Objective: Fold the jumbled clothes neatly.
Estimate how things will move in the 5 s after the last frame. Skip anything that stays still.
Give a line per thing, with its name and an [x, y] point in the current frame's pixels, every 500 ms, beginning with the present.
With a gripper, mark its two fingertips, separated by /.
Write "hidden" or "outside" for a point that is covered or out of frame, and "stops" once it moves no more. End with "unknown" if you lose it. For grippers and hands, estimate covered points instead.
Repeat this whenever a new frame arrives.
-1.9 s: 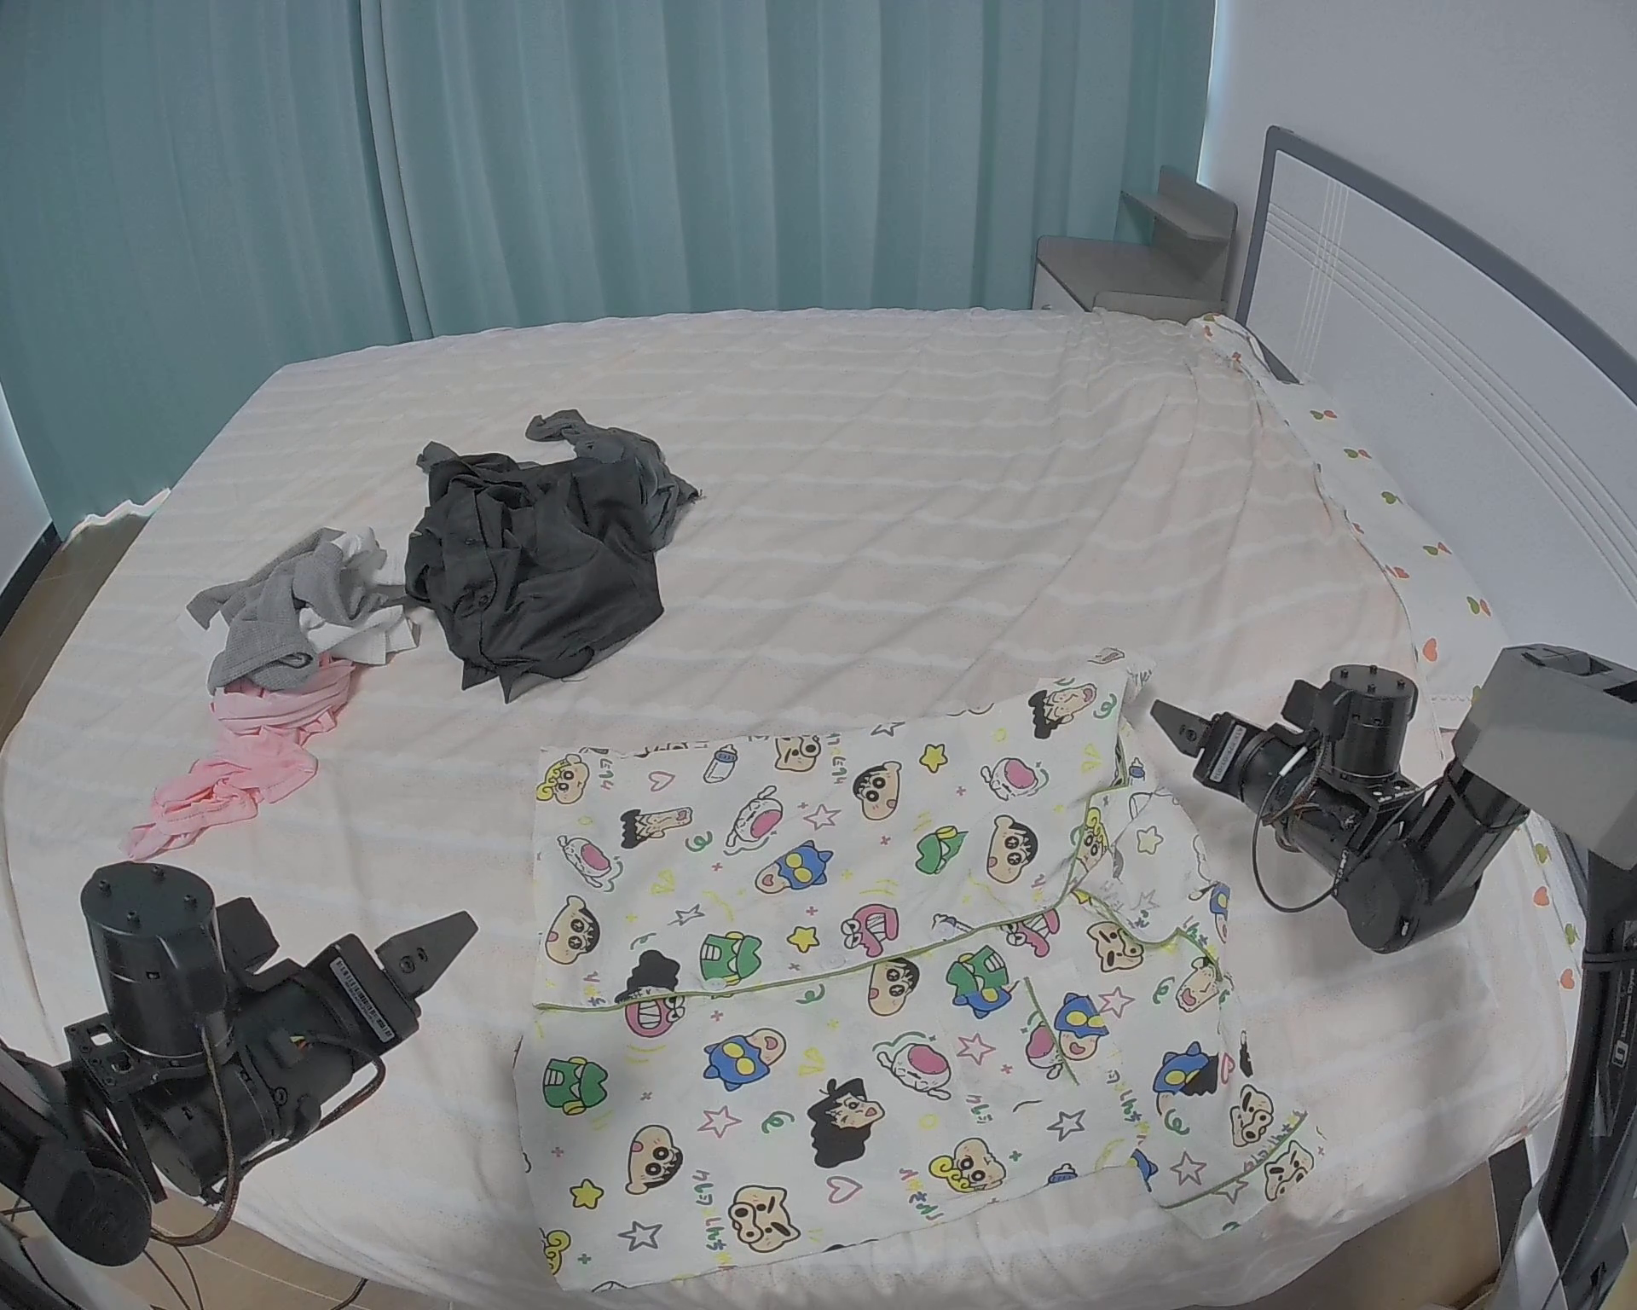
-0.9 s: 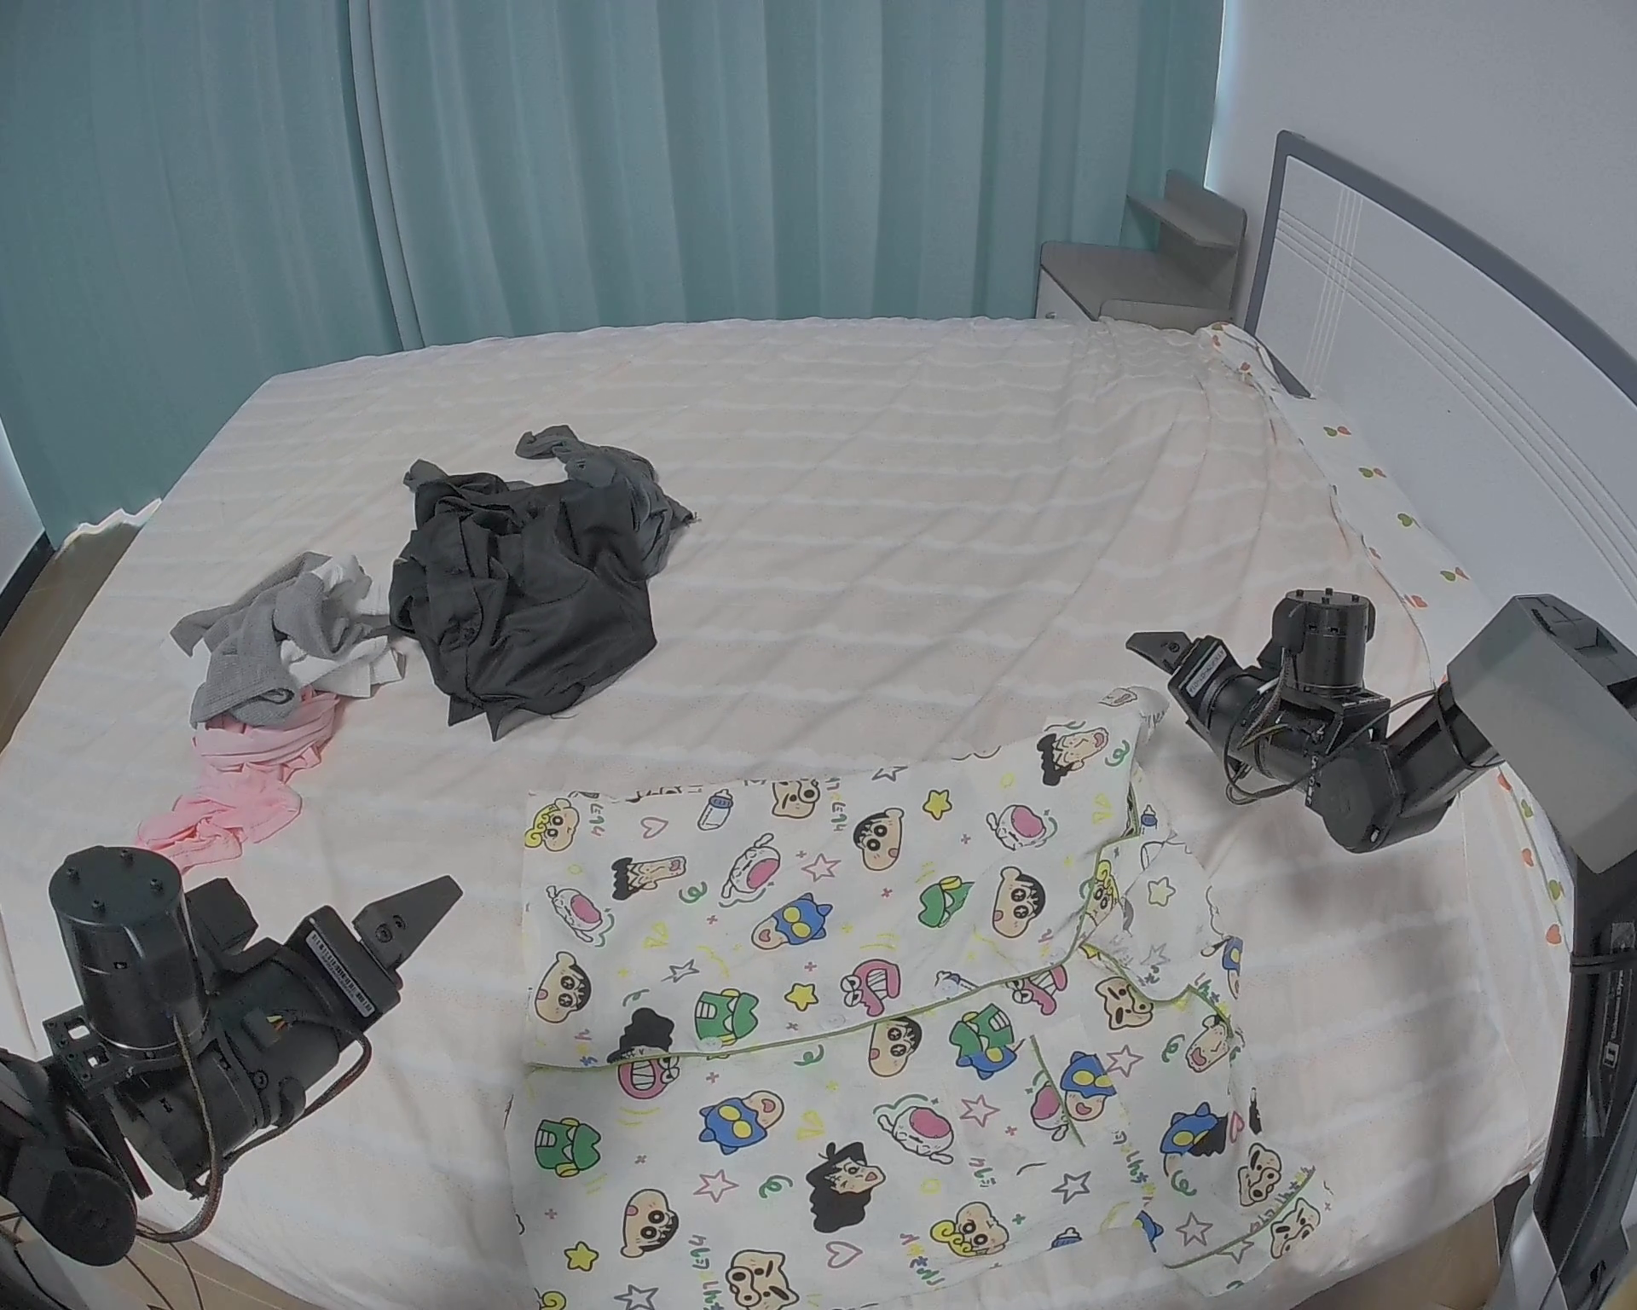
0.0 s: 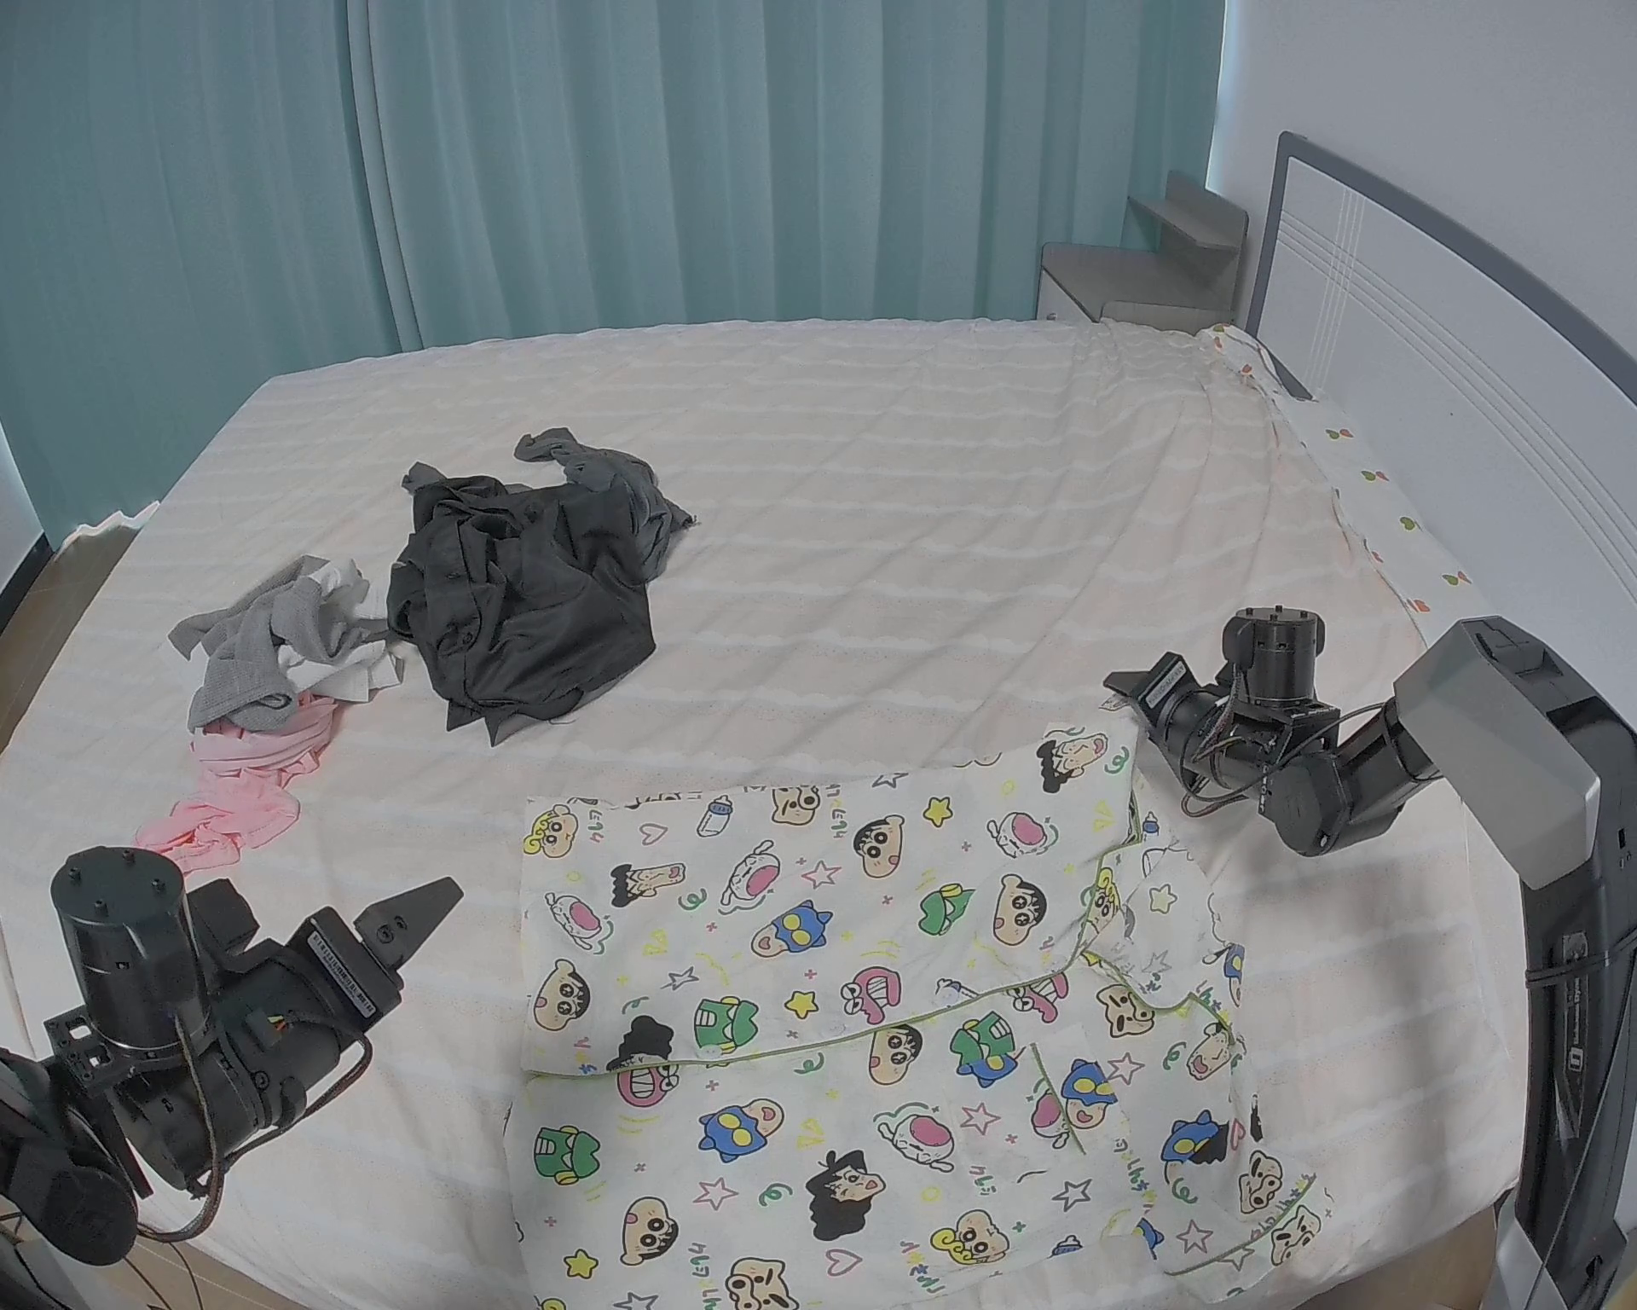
white cartoon-print pajama shirt: [883, 1036] [885, 1031] [883, 1031] [883, 1034] [883, 1034] [883, 1034] [883, 1034] [883, 1034] [885, 1032] [896, 1021] [910, 1012]
robot's right gripper: [1109, 673]/[1133, 709] [1126, 627]/[1129, 632] [1094, 630]/[1099, 632] [1075, 651]/[1162, 676] [1152, 688]/[1220, 736] [1161, 774]/[1224, 825] [1131, 820]/[1197, 866] [1120, 853]/[1186, 890] [1154, 874]/[1157, 876] [1185, 834]/[1189, 836] [1230, 828]/[1234, 829]

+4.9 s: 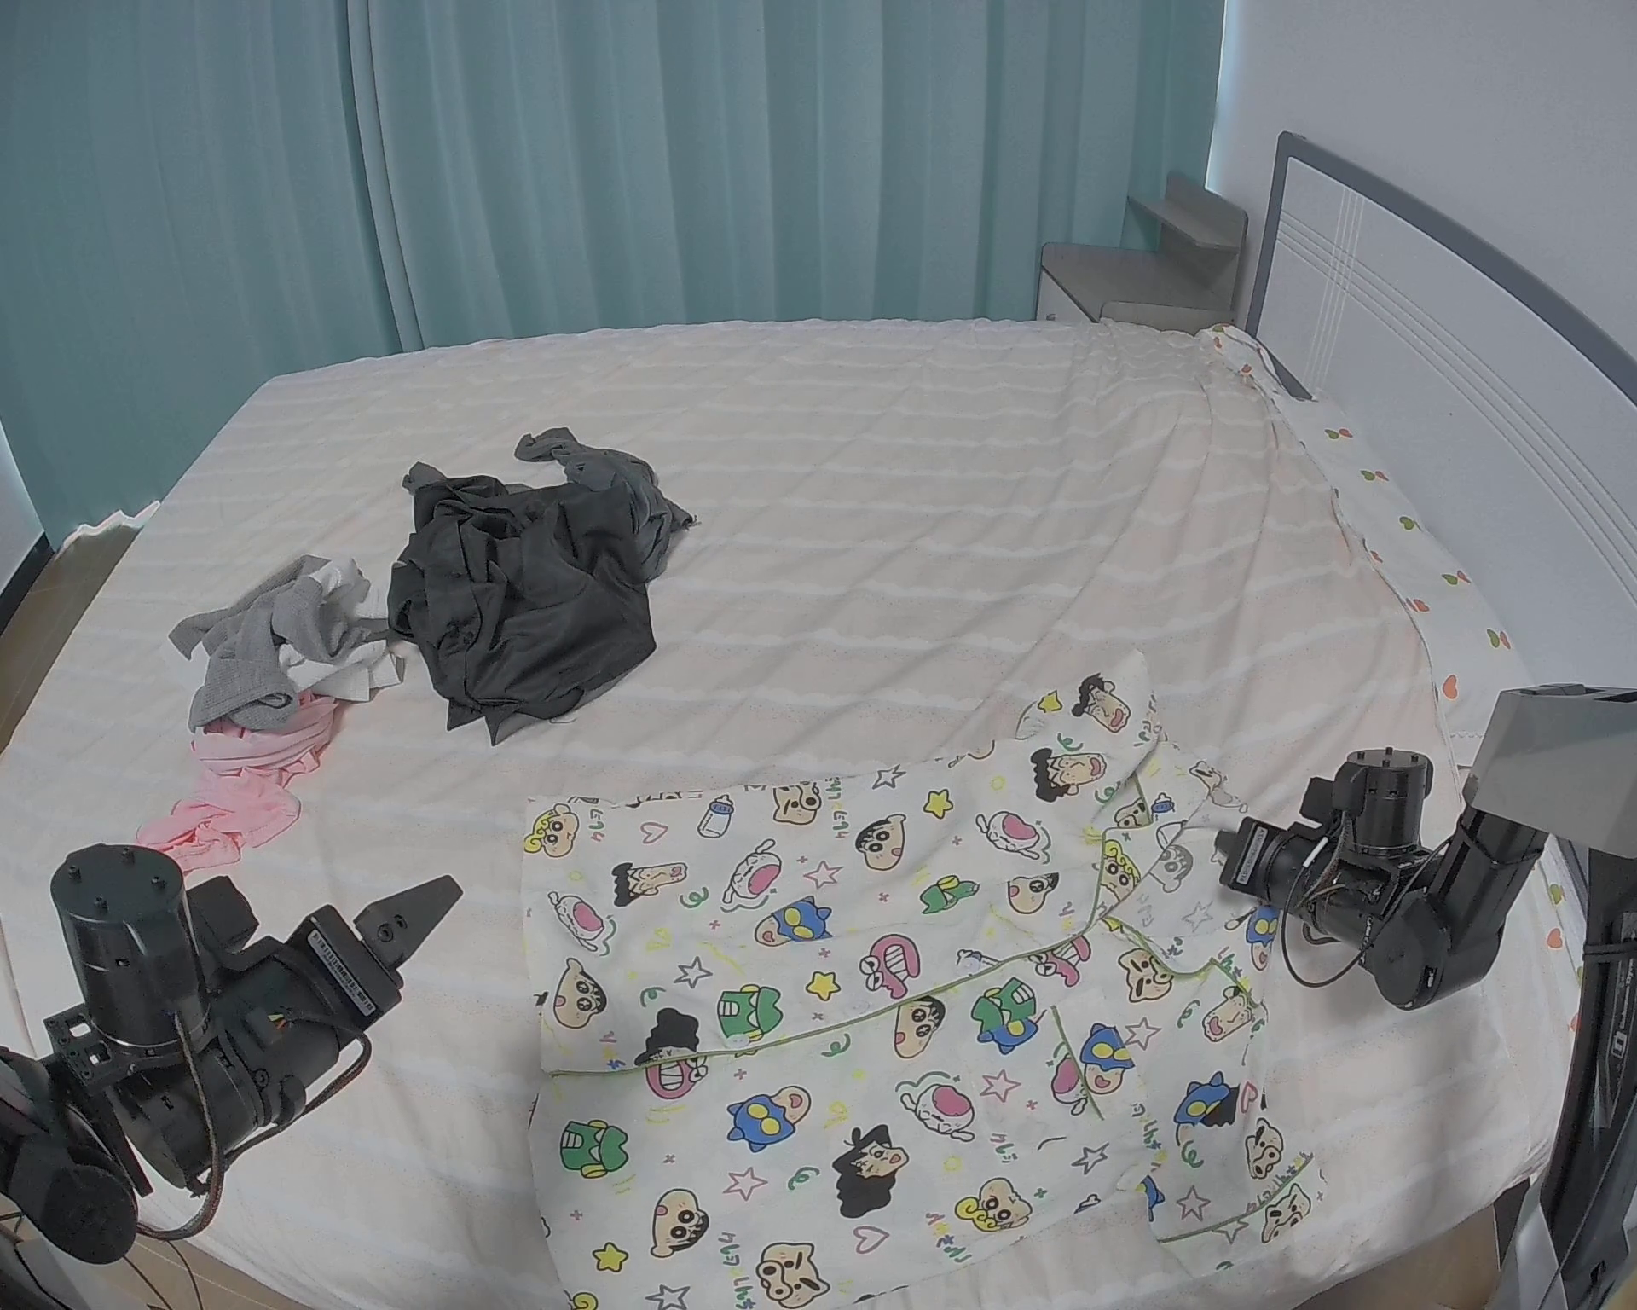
white cartoon-print pajama shirt: [905, 1013] [927, 1007] [946, 1003] stops
robot's right gripper: [1223, 826]/[1227, 827] [1258, 841]/[1262, 843] [1288, 859]/[1292, 861] [1306, 873]/[1311, 874] [1290, 880]/[1339, 892] [1289, 702]/[1376, 744] [1127, 641]/[1223, 677] [1057, 707]/[1154, 733] [1108, 672]/[1201, 706] [1125, 691]/[1169, 709] [1162, 698]/[1166, 700]

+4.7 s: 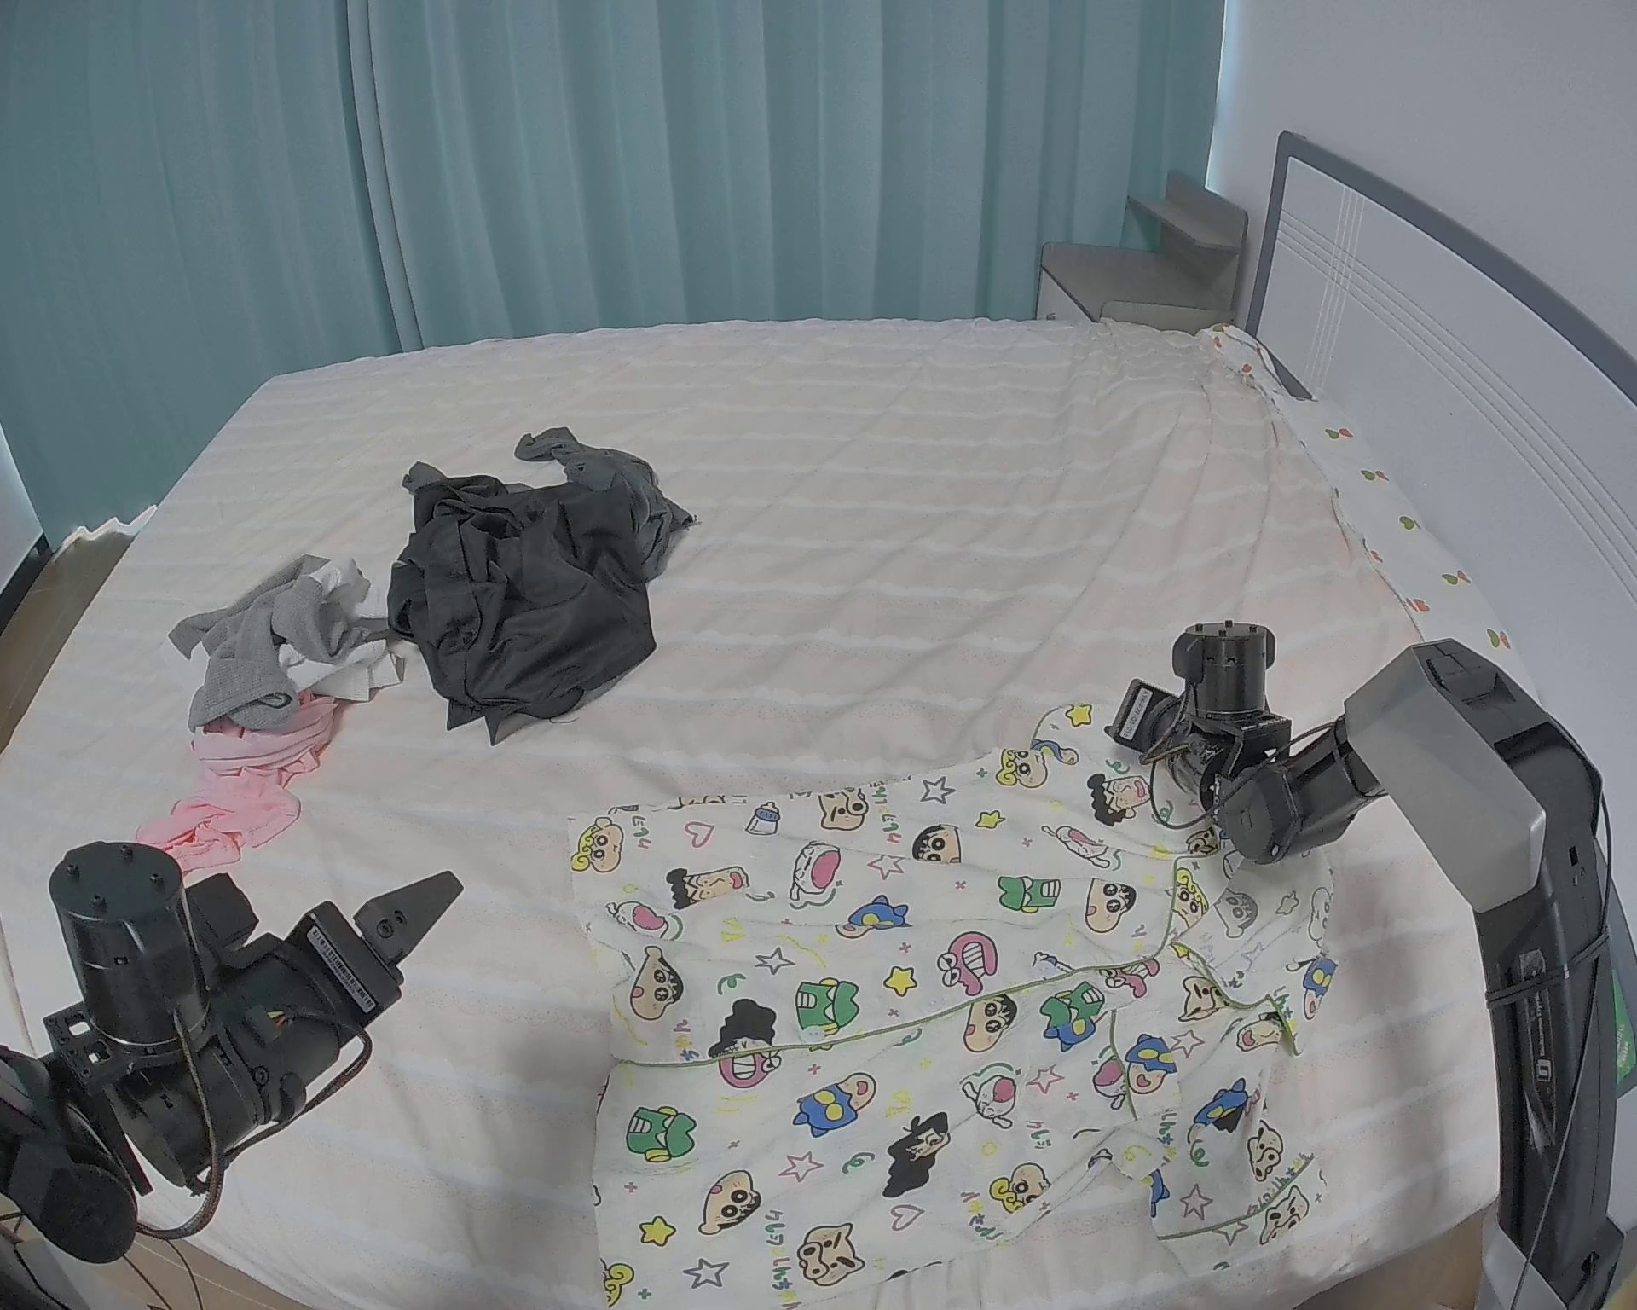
robot's right gripper: [1148, 697]/[1153, 699] [1167, 706]/[1172, 708] [1142, 870]/[1146, 870] [1101, 931]/[1192, 920] [1112, 829]/[1203, 825] [1066, 841]/[1155, 838] [1078, 859]/[1094, 857] [1103, 738]/[1109, 738] [1129, 603]/[1134, 604] [1104, 587]/[1181, 602] [1131, 618]/[1209, 661]

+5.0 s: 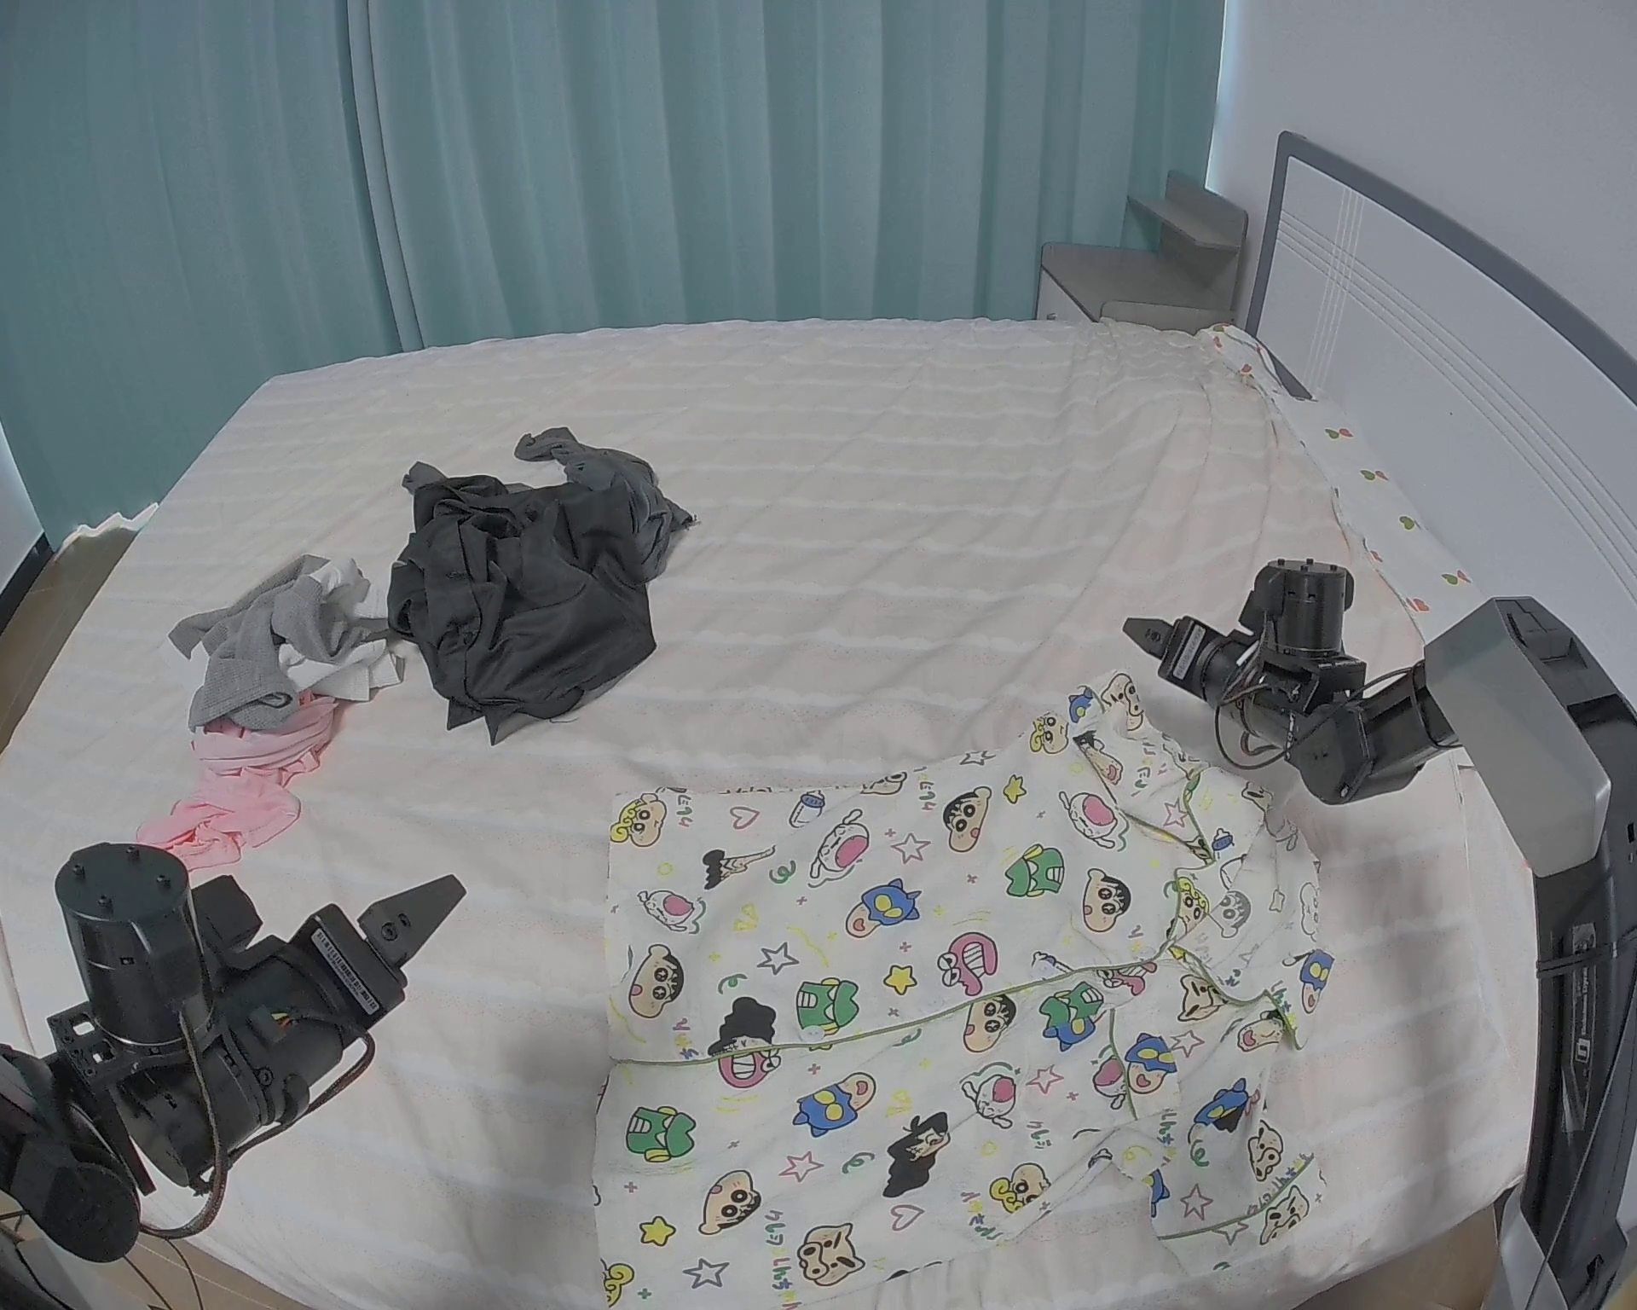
white cartoon-print pajama shirt: [962, 998] [962, 998] [962, 998] [962, 998] [964, 994] [964, 993] [964, 989] [958, 924] [953, 871] stops
robot's left gripper: [368, 965]/[447, 888] [368, 965]/[447, 888] [368, 965]/[446, 888] [368, 966]/[447, 888] [368, 965]/[446, 888] [368, 965]/[446, 887] [371, 966]/[450, 888] [388, 978]/[470, 905] [402, 995]/[488, 928] stops
robot's right gripper: [1131, 618]/[1209, 661] [1114, 689]/[1198, 712] [1071, 722]/[1152, 725] [1143, 710]/[1148, 710] [1211, 679]/[1216, 680] [1190, 663]/[1273, 691] [1257, 686]/[1334, 733] [1310, 906]/[1375, 941] [1252, 966]/[1320, 979] [1197, 992]/[1266, 998] [1237, 1005]/[1240, 1006]

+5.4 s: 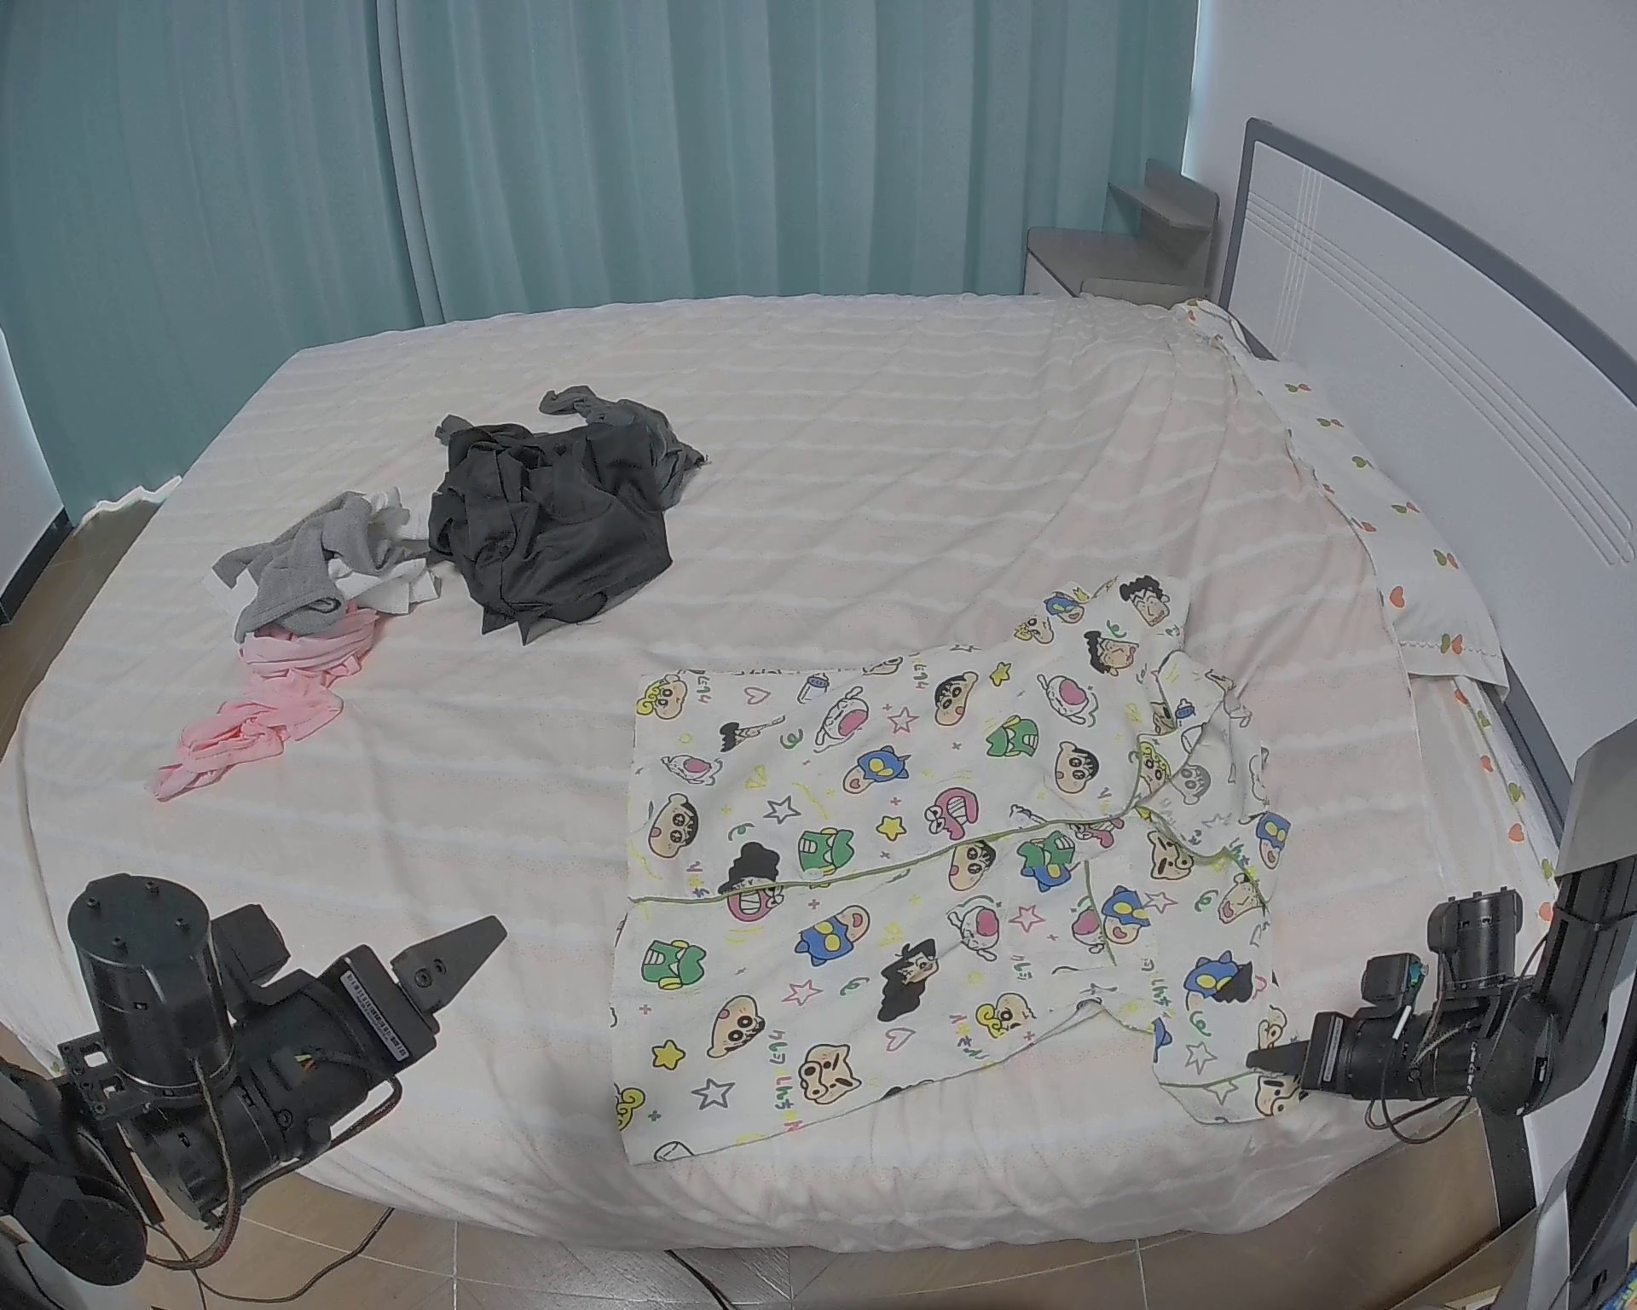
white cartoon-print pajama shirt: [954, 865] [955, 869] [956, 874] [957, 878] [957, 878] [956, 878] [953, 887] [952, 907] [950, 928] [948, 948] [948, 955]
robot's left gripper: [401, 995]/[488, 929] [431, 1037]/[530, 989] [530, 1137]/[649, 1102] [592, 1179]/[715, 1151] [621, 1156]/[736, 1114] [667, 1131]/[688, 1123] [634, 1135]/[640, 1133] [616, 1114]/[622, 1112] [592, 1150]/[598, 1147] [610, 1194]/[616, 1192] [601, 1210]/[607, 1208]
robot's right gripper: [1252, 1049]/[1255, 1050] [1256, 1127]/[1259, 1127] [1258, 1123]/[1261, 1123] [1280, 1092]/[1283, 1093] [1293, 1073]/[1296, 1074] [1294, 1071]/[1297, 1072] [1291, 1086]/[1294, 1087] [1287, 1141]/[1290, 1142] [1288, 1183]/[1290, 1184] [1290, 1203]/[1292, 1204] [1295, 1210]/[1298, 1210]

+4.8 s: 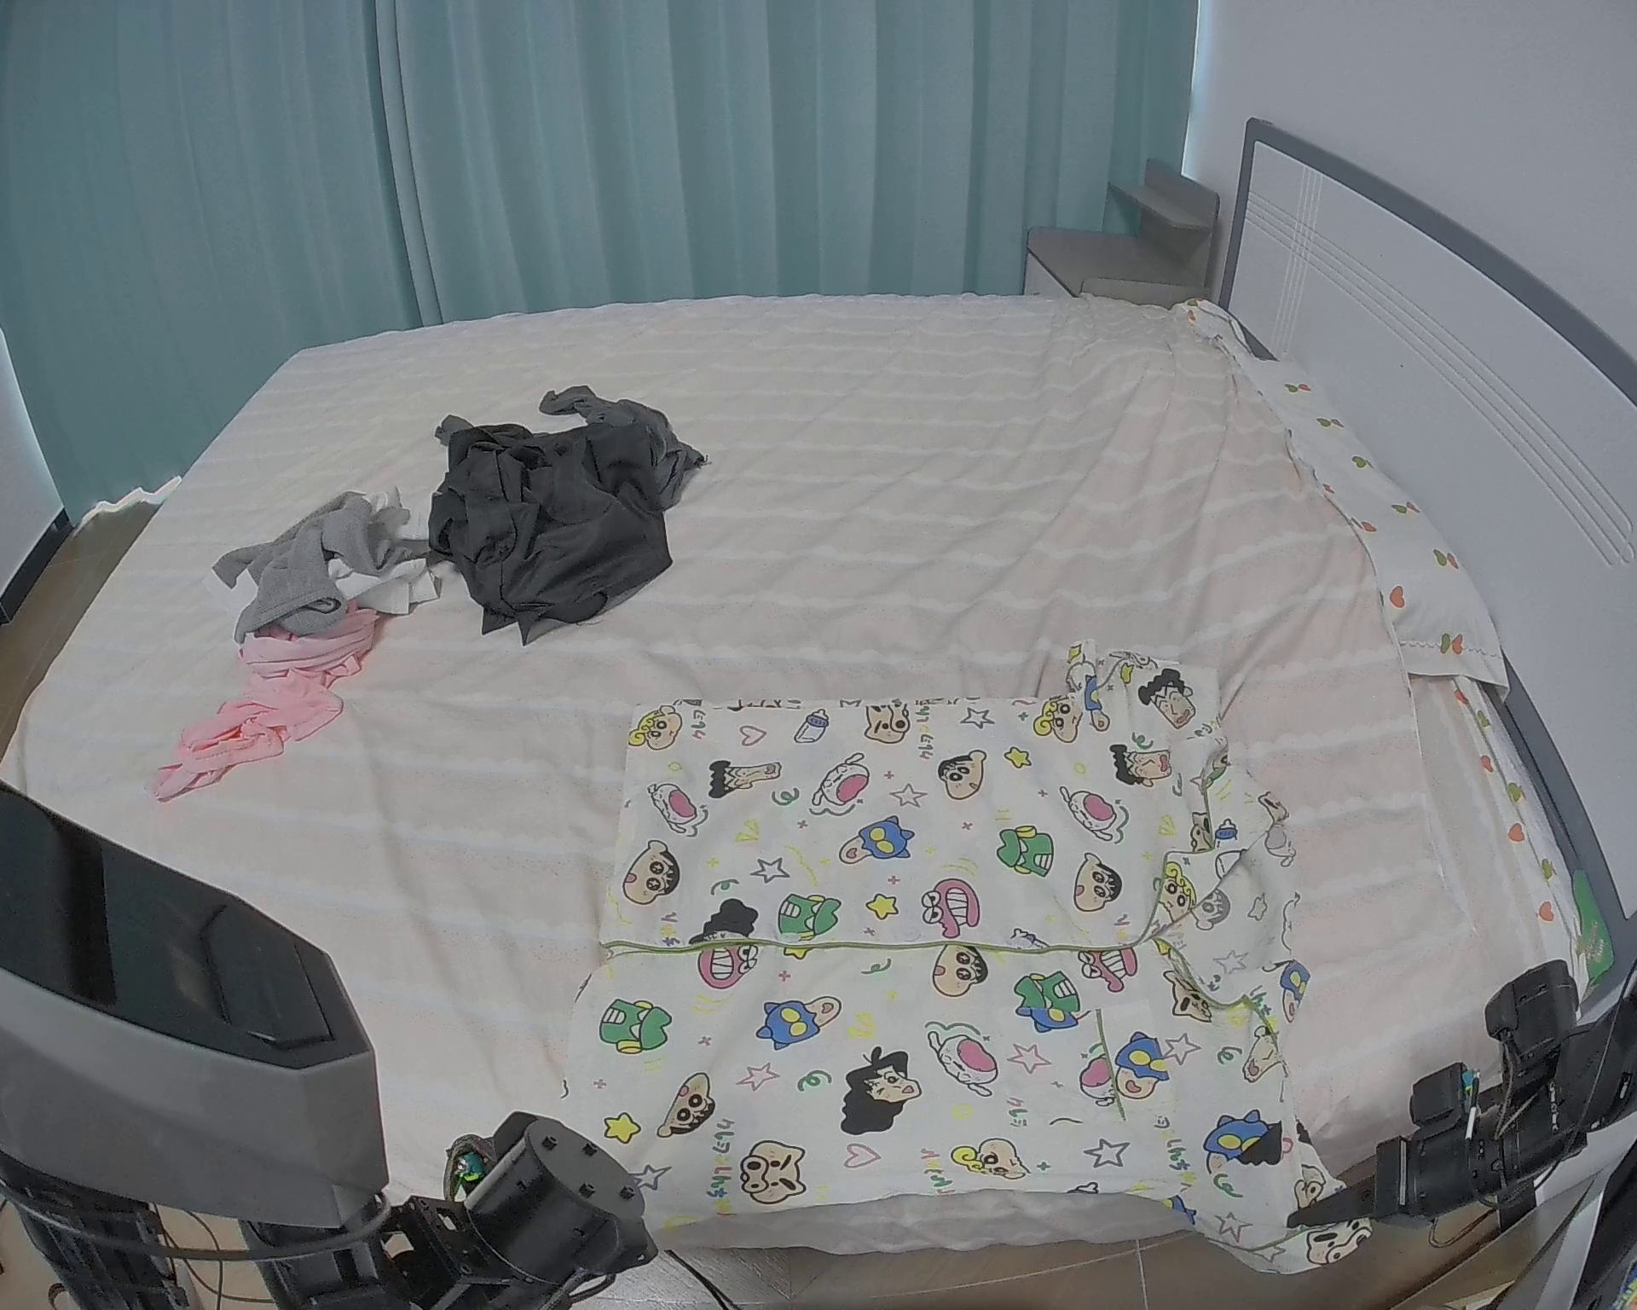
white cartoon-print pajama shirt: [946, 959] [952, 949] [954, 908] [960, 890] [961, 880] stops
robot's left gripper: [603, 1208]/[609, 1206] [620, 1170]/[626, 1168] [617, 1057]/[622, 1054] [634, 985]/[641, 983] [646, 952]/[652, 949] [640, 926]/[646, 923] [636, 921]/[656, 908] [582, 916]/[680, 841] [658, 973]/[755, 884] [710, 962]/[803, 872] [722, 948]/[810, 861]
robot's right gripper: [1291, 1218]/[1294, 1218] [1310, 1150]/[1313, 1151] [1337, 1038]/[1339, 1039] [1336, 963]/[1338, 965] [1314, 898]/[1316, 901] [1291, 866]/[1293, 869] [1288, 842]/[1289, 845] stops

